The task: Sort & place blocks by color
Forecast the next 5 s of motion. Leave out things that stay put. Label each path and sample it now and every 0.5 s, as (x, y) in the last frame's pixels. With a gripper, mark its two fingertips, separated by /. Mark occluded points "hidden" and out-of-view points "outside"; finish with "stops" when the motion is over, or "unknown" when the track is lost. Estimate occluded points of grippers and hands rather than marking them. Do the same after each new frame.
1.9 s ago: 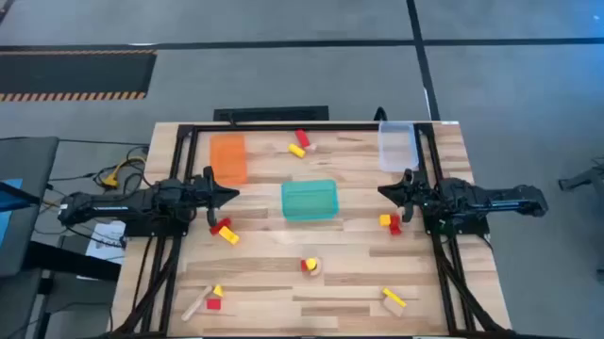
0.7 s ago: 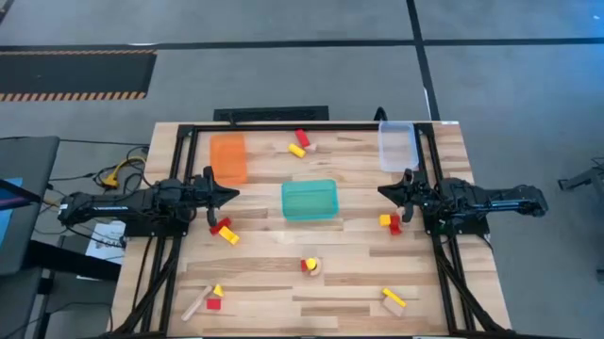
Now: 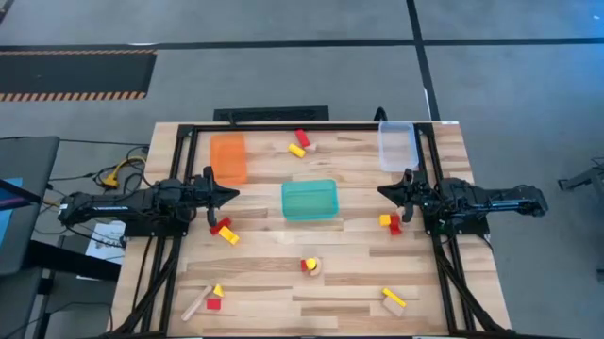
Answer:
robot's left gripper: (241, 194)/(241, 194) (241, 194)/(241, 194) (241, 194)/(241, 194) (241, 194)/(241, 194) (241, 194)/(241, 194) (241, 194)/(241, 194) (234, 173)/(234, 173) (236, 181)/(236, 181) (243, 207)/(242, 211) (247, 216)/(243, 231) (239, 231)/(231, 247)
robot's right gripper: (378, 189)/(378, 187) (378, 189)/(378, 187) (378, 189)/(378, 187) (378, 189)/(378, 187) (378, 189)/(378, 187) (378, 188)/(378, 186) (385, 170)/(385, 169) (396, 160)/(396, 158) (358, 189)/(359, 187) (346, 194)/(347, 189) (345, 194)/(347, 182)

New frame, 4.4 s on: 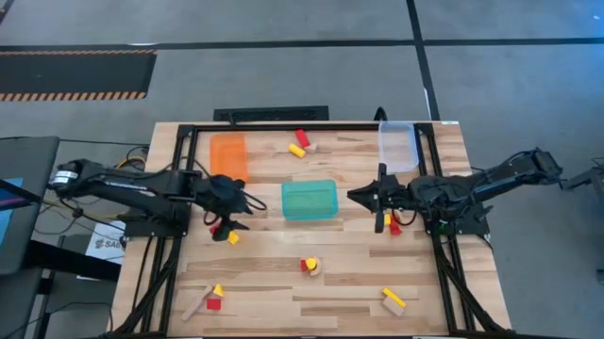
yellow arch block: (228, 234) (228, 235) (228, 235) (228, 235) hidden (223, 151) (225, 153) (230, 156) (234, 159) stops
robot's left gripper: (252, 215)/(249, 229) (239, 231)/(231, 246) (238, 232)/(230, 246) (240, 232)/(232, 246) (240, 236)/(237, 241) (251, 154)/(253, 160) (224, 141)/(229, 141) (229, 149)/(237, 150) (230, 142)/(243, 146) (276, 158)/(279, 172) (281, 167)/(280, 181)
robot's right gripper: (347, 195)/(347, 191) (345, 194)/(347, 183) (345, 196)/(347, 184) (346, 197)/(347, 186) (346, 202)/(348, 192) (345, 198)/(346, 190) (345, 192)/(346, 185) (344, 187)/(346, 180) (344, 187)/(346, 180) (355, 209)/(360, 202) (377, 252)/(388, 247)

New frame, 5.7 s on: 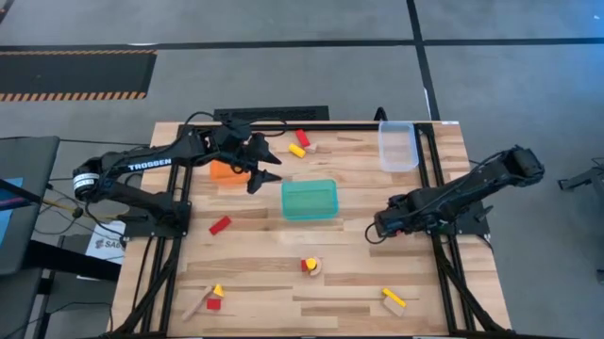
red arch block: (396, 225) (395, 225) (395, 225) hidden hidden (314, 199) (308, 210) stops
robot's left gripper: (281, 164)/(281, 178) (280, 162)/(282, 176) (280, 160)/(282, 174) (278, 162)/(280, 175) (273, 162)/(276, 175) (257, 164)/(261, 177) (259, 165)/(262, 178) (276, 146)/(279, 161) (292, 135)/(297, 149) (275, 158)/(279, 172) (253, 182)/(259, 195)
robot's right gripper: (392, 232)/(408, 229) (386, 231)/(401, 229) (391, 233)/(399, 232) (378, 226)/(385, 224) (330, 197)/(334, 191) (315, 208)/(319, 200) (318, 205)/(325, 195) (348, 224)/(358, 214) (364, 245)/(377, 238) (370, 234)/(381, 229) (374, 211)/(386, 206)

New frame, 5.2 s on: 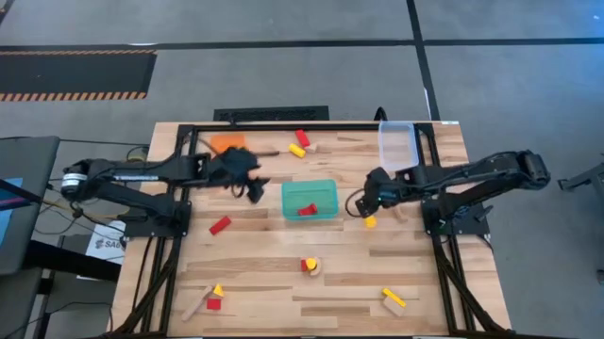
yellow cylinder block: (296, 151) (296, 151) (296, 151) (296, 151) (293, 153) (294, 142) (253, 147) (228, 155) (222, 158) stops
robot's left gripper: (262, 165)/(271, 177) (291, 144)/(288, 158) (295, 142)/(290, 154) (296, 147)/(292, 157) (289, 152)/(288, 157) (289, 141)/(288, 146) (249, 151)/(250, 157) (218, 159)/(223, 159) (220, 158)/(232, 158) (232, 169)/(242, 177) (221, 238)/(219, 251)
robot's right gripper: (361, 205)/(372, 199) (358, 214)/(368, 207) (360, 220)/(370, 213) (362, 219)/(372, 212) (362, 218)/(372, 211) (355, 212)/(366, 208) (339, 205)/(349, 201) (334, 186)/(343, 180) (334, 190)/(343, 183) (337, 198)/(344, 190) (336, 197)/(345, 190)

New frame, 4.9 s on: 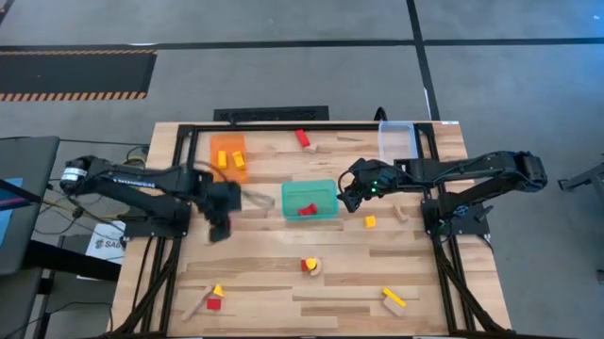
long plain wooden block: (196, 303) (196, 303) (196, 303) (196, 303) hidden (207, 237) (247, 183) (288, 187) (302, 187) (307, 183) (360, 163)
robot's left gripper: (228, 223)/(230, 236) (201, 273)/(198, 288) (192, 289)/(192, 305) (194, 298)/(196, 314) (197, 291)/(199, 300) (209, 216)/(210, 217) (258, 191)/(258, 192) (297, 191)/(297, 192) (307, 186)/(307, 188) (309, 181)/(309, 185) (286, 160)/(291, 171)
robot's right gripper: (336, 197)/(345, 190) (336, 198)/(345, 190) (337, 198)/(344, 190) (337, 199)/(344, 190) (337, 201)/(344, 193) (337, 197)/(344, 189) (311, 181)/(314, 172) (306, 176)/(302, 165) (301, 180)/(301, 167) (301, 171)/(301, 169) (350, 159)/(351, 157)

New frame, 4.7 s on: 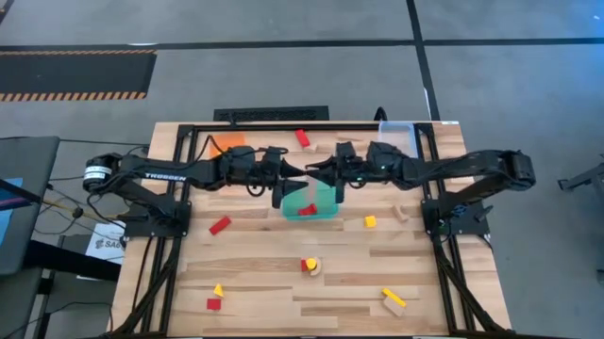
long plain wooden block: (311, 181) (394, 151) (402, 144) (399, 144) stops
yellow cube block: (370, 221) (370, 221) (370, 221) (370, 221) (370, 221) (370, 221) (370, 221) hidden hidden hidden (297, 171)
robot's left gripper: (306, 172)/(308, 181) (281, 154)/(287, 164) (282, 156)/(289, 165) (284, 163)/(290, 172) (284, 161)/(290, 171) (283, 158)/(290, 168) (283, 158)/(290, 168) (283, 158)/(290, 169) (281, 162)/(288, 172) (273, 156)/(280, 166) (252, 142)/(262, 150)
robot's right gripper: (307, 172)/(307, 169) (379, 141)/(381, 140) (395, 126)/(397, 126) (393, 130)/(403, 127) (396, 134)/(409, 131) (388, 175)/(400, 172) (390, 203)/(403, 199) (364, 219)/(376, 215) (363, 227)/(376, 223) (358, 221)/(364, 218) (320, 190)/(325, 186)

